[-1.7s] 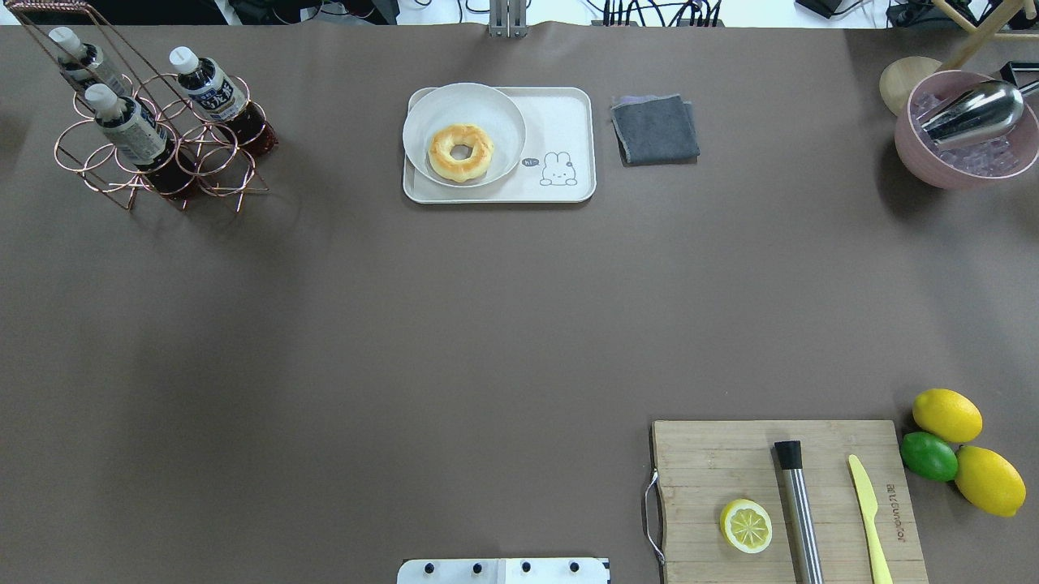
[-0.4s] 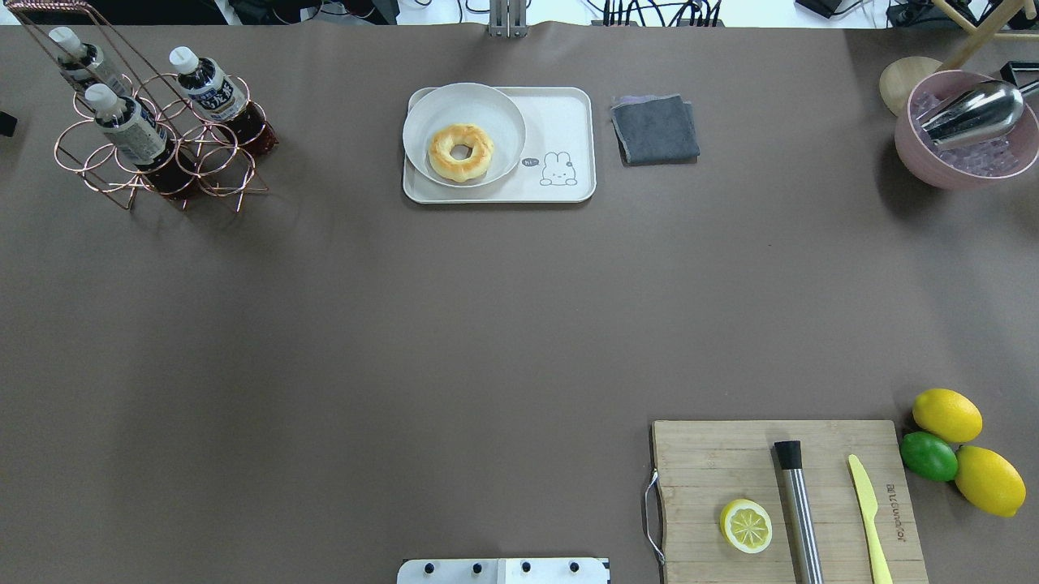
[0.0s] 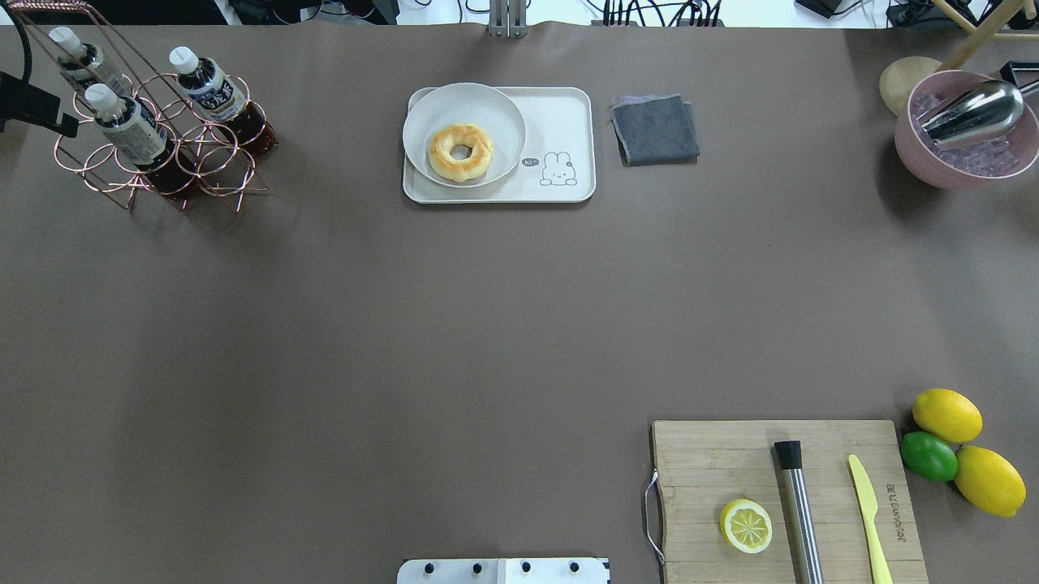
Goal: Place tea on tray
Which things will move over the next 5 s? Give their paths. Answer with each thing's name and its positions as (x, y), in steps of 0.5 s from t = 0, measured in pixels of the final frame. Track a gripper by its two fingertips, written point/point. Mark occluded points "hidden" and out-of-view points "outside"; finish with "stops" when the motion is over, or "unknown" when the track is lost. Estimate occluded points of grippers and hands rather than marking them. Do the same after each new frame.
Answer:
tea bottle with white cap: (143, 143) (143, 143) (143, 143) (143, 143) (143, 143) (143, 143) (143, 143) (142, 142) (138, 138) (121, 112) (103, 86)
robot's left gripper: (3, 123)/(70, 129) (25, 115)/(83, 122) (14, 94)/(78, 97) (36, 81)/(104, 85) (60, 89)/(129, 98) (72, 86)/(138, 98) (69, 87)/(130, 99) (74, 89)/(124, 99) (89, 89)/(113, 94) (67, 47)/(91, 50) (32, 7)/(59, 9)

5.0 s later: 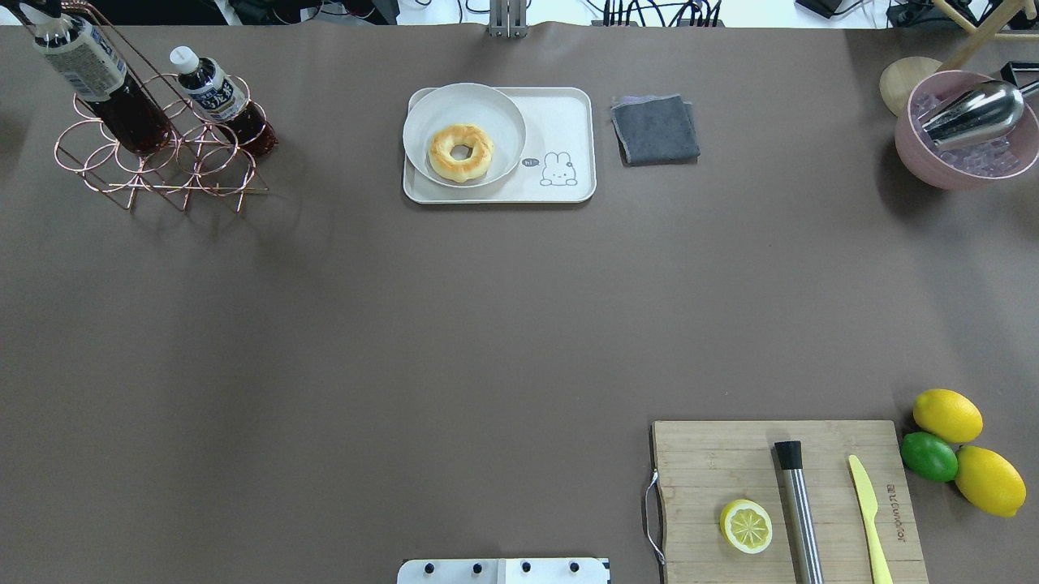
tea bottle with white cap: (102, 84) (96, 81) (108, 99) (264, 188) (425, 270) (463, 284) (480, 296) (487, 307) stops
robot's left gripper: (30, 6)/(57, 8) (11, 1)/(40, 3) (84, 68)/(113, 68) (255, 155)/(285, 153) (394, 220)/(423, 216) (451, 244)/(479, 240) (465, 259)/(493, 257) (472, 269)/(499, 267) (471, 270)/(499, 269) (467, 268)/(501, 266) (445, 254)/(523, 250)

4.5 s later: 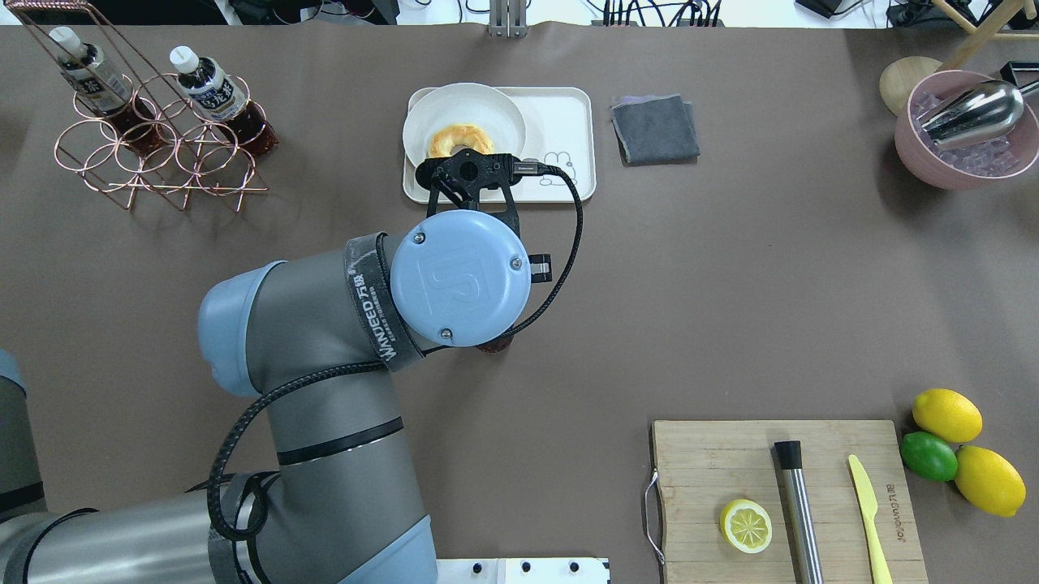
robot's left gripper: (467, 268)/(501, 266) (445, 254)/(523, 251) (370, 187)/(451, 184) (301, 158)/(375, 150) (199, 144)/(273, 139) outside/(38, 167) outside outside outside stops
robot's right gripper: outside outside outside outside (1032, 80)/outside (845, 87)/(920, 95) (666, 130)/(745, 138) (539, 188)/(621, 197) (477, 237)/(559, 237) (458, 261)/(537, 256) (450, 282)/(526, 277)

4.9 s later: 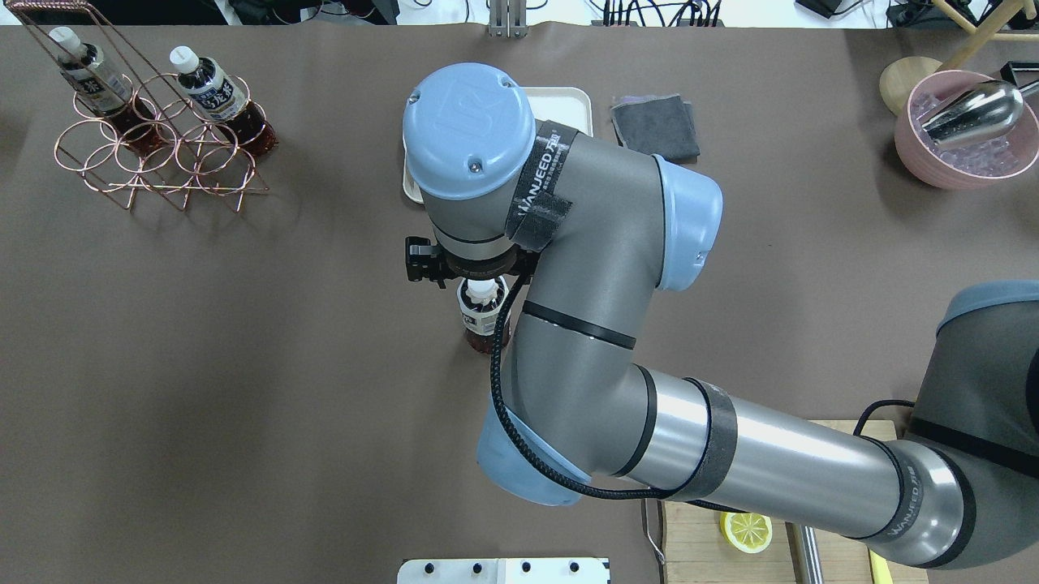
tea bottle with white cap: (484, 311) (484, 311) (484, 311) (484, 311) (484, 311) (484, 311) (484, 311) (484, 311) (494, 271) (512, 203) (539, 144)
robot's right gripper: (450, 278)/(526, 272) (458, 290)/(517, 285) (465, 284)/(511, 280) (467, 277)/(513, 273) (467, 280)/(513, 276) (465, 284)/(508, 281) (468, 278)/(503, 276) (470, 280)/(503, 278) (471, 271)/(498, 270) (485, 182)/(514, 182) (537, 69)/(564, 68)

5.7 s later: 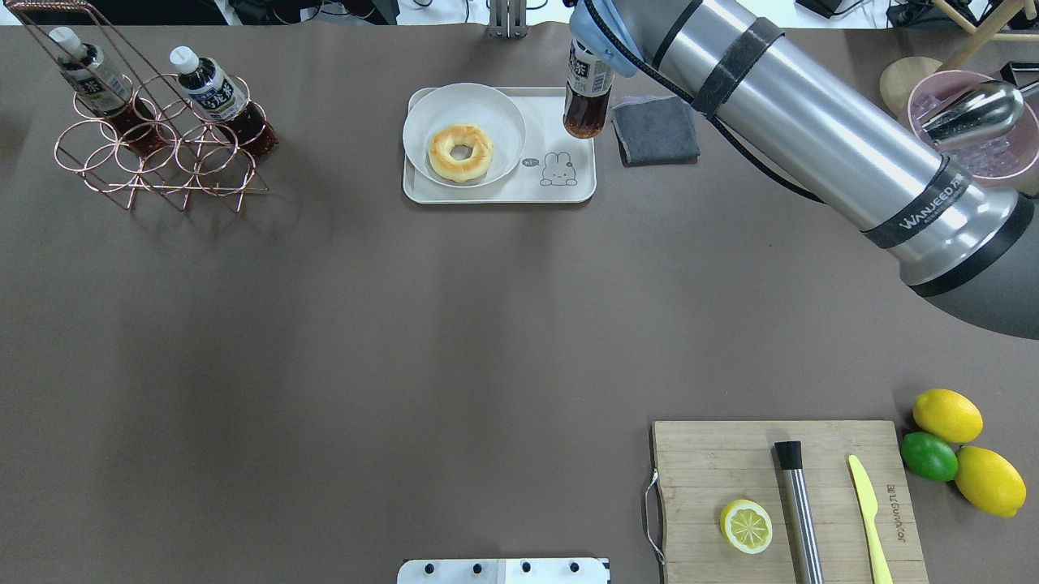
tea bottle with white cap: (589, 78) (579, 90) (568, 102) stops
robot's right gripper: (587, 18)/(611, 17) (571, 42)/(594, 40) (564, 51)/(586, 49) (556, 55)/(589, 52) (548, 23)/(616, 19) (634, 23)/(709, 17) (860, 118)/(931, 95) outside outside outside outside

